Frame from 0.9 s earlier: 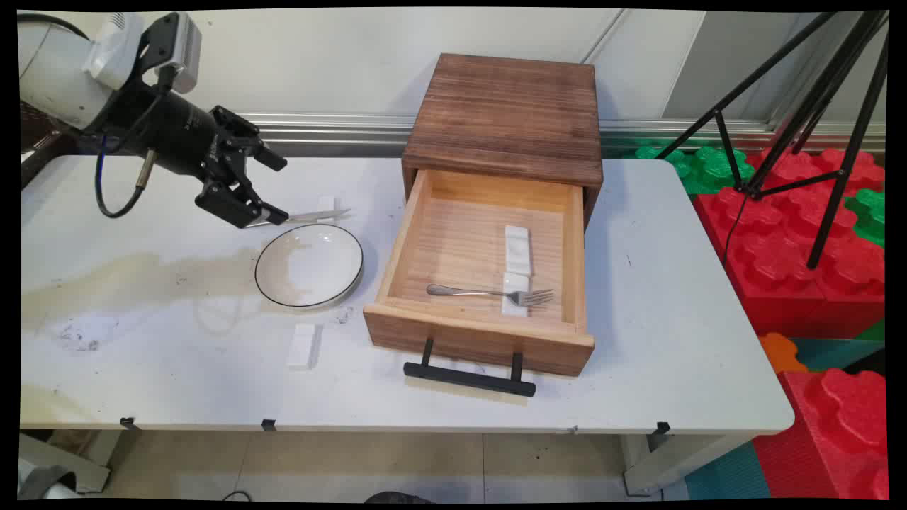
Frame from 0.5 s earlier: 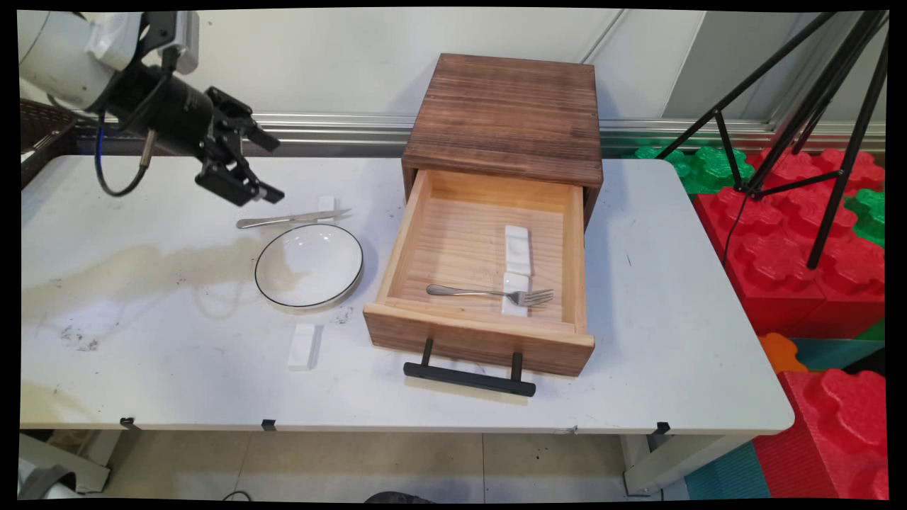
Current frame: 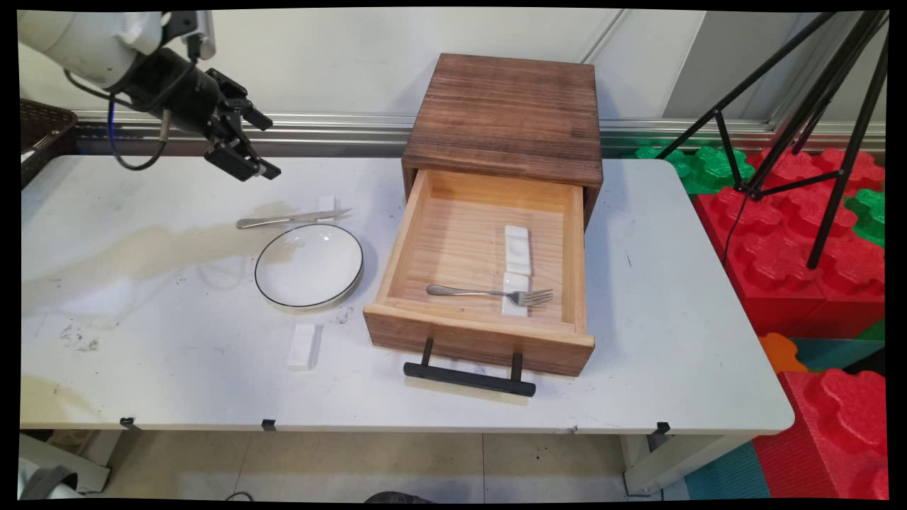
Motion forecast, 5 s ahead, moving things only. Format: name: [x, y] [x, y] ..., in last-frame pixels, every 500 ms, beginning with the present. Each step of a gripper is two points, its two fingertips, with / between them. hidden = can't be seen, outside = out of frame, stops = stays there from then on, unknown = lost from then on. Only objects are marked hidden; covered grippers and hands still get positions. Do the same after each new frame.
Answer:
silver table knife: [293, 218] [293, 218] [293, 218] [293, 218] [293, 218] [293, 218] [293, 218] [293, 218] [293, 216] [289, 213] [280, 197]
black robot gripper: [278, 173]/[271, 123] [279, 173]/[272, 126] [283, 185]/[278, 141] [289, 205]/[288, 164] [292, 217]/[293, 176] [297, 221]/[299, 182] [302, 224]/[303, 187] [304, 224]/[307, 195] [307, 219]/[308, 209] [303, 215]/[303, 208] [296, 197]/[296, 190]

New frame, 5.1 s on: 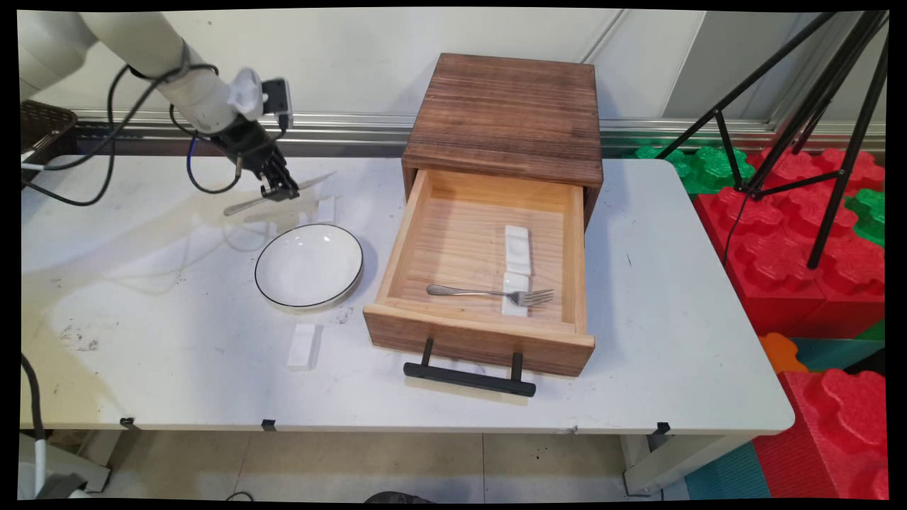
silver table knife: [279, 194] [284, 167] [311, 137] [356, 122] [412, 122] [473, 141] [493, 171] [491, 204] [488, 225] [484, 236] [485, 241]
black robot gripper: [295, 194]/[295, 187] [301, 167]/[299, 160] [327, 138]/[327, 130] [371, 124]/[371, 115] [427, 126]/[427, 118] [486, 146]/[486, 138] [505, 176]/[505, 167] [503, 207]/[503, 200] [499, 228]/[499, 220] [497, 239]/[497, 231] [499, 246]/[500, 234]

